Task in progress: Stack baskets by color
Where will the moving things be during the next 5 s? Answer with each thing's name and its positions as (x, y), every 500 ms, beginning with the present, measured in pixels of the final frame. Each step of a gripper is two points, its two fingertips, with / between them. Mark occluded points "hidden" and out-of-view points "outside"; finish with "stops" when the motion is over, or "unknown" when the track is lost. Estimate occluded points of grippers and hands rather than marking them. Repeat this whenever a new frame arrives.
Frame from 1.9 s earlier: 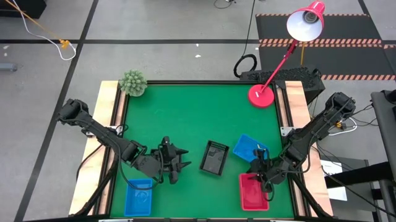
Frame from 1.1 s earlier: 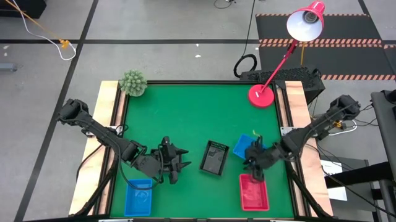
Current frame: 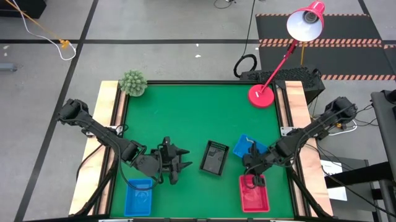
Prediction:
robot's left gripper: (190, 153)/(192, 163) (191, 151)/(193, 161) (194, 143)/(197, 153) (207, 158)/(208, 168) (211, 167)/(210, 176) (212, 146)/(213, 150) (203, 141)/(207, 145) (202, 144)/(208, 149) (203, 145)/(207, 149) (202, 147)/(206, 151) (206, 151)/(206, 152)
robot's right gripper: (244, 175)/(243, 175) (241, 167)/(241, 167) (243, 150)/(243, 150) (232, 147)/(232, 147) (232, 145)/(232, 145) (235, 145)/(235, 145) (239, 143)/(239, 143) stops

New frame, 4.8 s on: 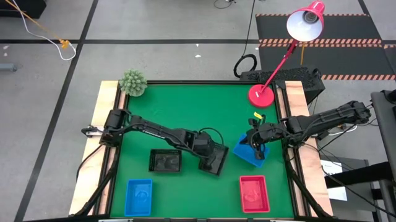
black plastic basket: (213, 158) (195, 158) (177, 158) (169, 159) stops
robot's left gripper: (205, 151)/(206, 153) (209, 151)/(209, 152) (186, 146)/(186, 146) (163, 146)/(163, 147) (165, 151)/(165, 151) (171, 151)/(171, 151) (171, 151)/(171, 151) (172, 150)/(172, 151) (172, 145)/(171, 149) (168, 148)/(168, 149) (170, 150)/(170, 152)

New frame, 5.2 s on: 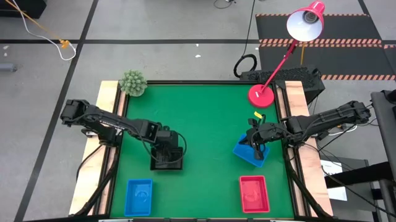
blue plastic basket: (251, 150) (251, 150) (251, 150) (251, 150) (251, 150) (258, 150) (268, 149) (265, 148) (260, 146) (254, 142) (248, 138)
robot's left gripper: (171, 148)/(170, 153) (173, 147)/(173, 154) (182, 142)/(183, 150) (189, 142)/(189, 150) (189, 141)/(189, 150) (190, 138)/(190, 146) (190, 138)/(190, 146) (190, 139)/(190, 147) (190, 139)/(190, 147) (190, 139)/(190, 147) (195, 132)/(196, 141)
robot's right gripper: (238, 143)/(238, 143) (237, 143)/(237, 143) (238, 145)/(238, 145) (255, 155)/(255, 155) (265, 166)/(263, 159) (264, 161)/(262, 156) (264, 160)/(264, 160) (259, 158)/(259, 158) (265, 166)/(264, 160) (266, 161)/(266, 158) (255, 151)/(255, 151)

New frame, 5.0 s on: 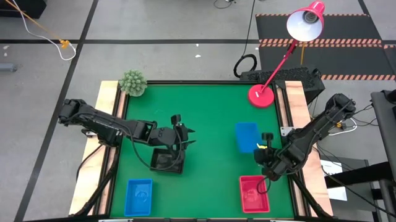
blue plastic basket: (248, 138) (229, 139) (218, 141) (217, 141) (217, 141) (216, 142) (208, 146) (185, 164) (160, 188) (145, 197) (137, 200)
robot's left gripper: (195, 132)/(196, 141) (206, 126)/(208, 135) (210, 121)/(214, 134) (210, 123)/(212, 130) (209, 123)/(211, 129) (209, 124)/(210, 129) (207, 129)/(207, 129) (195, 146)/(195, 146) (166, 173)/(166, 174) (151, 183)/(151, 183) (143, 182)/(143, 183)
robot's right gripper: (255, 151)/(255, 151) (229, 150)/(229, 150) (224, 151)/(224, 151) (223, 152)/(223, 152) (223, 153)/(223, 153) (223, 153)/(223, 152) (221, 157)/(220, 154) (228, 166)/(227, 156) (233, 172)/(232, 162) (234, 175)/(233, 171) (234, 174)/(234, 174)

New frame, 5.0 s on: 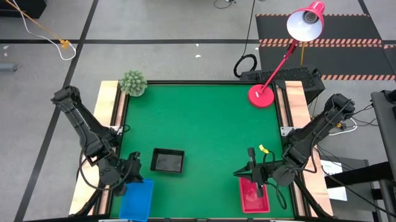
robot's left gripper: (143, 182)/(143, 183) (142, 182)/(141, 183) (141, 180)/(141, 181) (142, 178)/(141, 184) (148, 172)/(147, 175) (160, 141)/(161, 142) (159, 146)/(159, 147) (158, 150)/(158, 151) (171, 134)/(171, 135) (175, 135)/(175, 136) (169, 129)/(169, 130)
robot's right gripper: (234, 174)/(234, 174) (234, 174)/(234, 174) (234, 174)/(234, 174) (234, 174)/(234, 174) (233, 174)/(233, 173) (228, 161)/(228, 160) (228, 164)/(228, 163) (228, 164)/(228, 163) (232, 159)/(232, 159) (244, 148)/(244, 148) (243, 144)/(242, 144)

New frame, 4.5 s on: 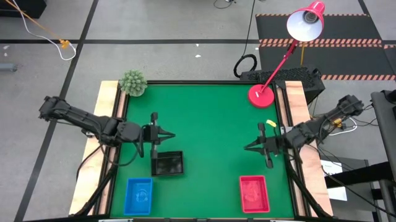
robot's left gripper: (175, 135)/(175, 136) (169, 129)/(169, 130) (166, 131)/(166, 131) (166, 134)/(166, 135) (162, 134)/(162, 135) (161, 134)/(161, 134) (161, 135)/(161, 135) (160, 136)/(160, 136) (154, 134)/(154, 134) stops
robot's right gripper: (244, 148)/(244, 148) (243, 144)/(242, 144) (242, 140)/(242, 139) (247, 137)/(247, 136) (250, 136)/(250, 135) (249, 133)/(249, 133) stops

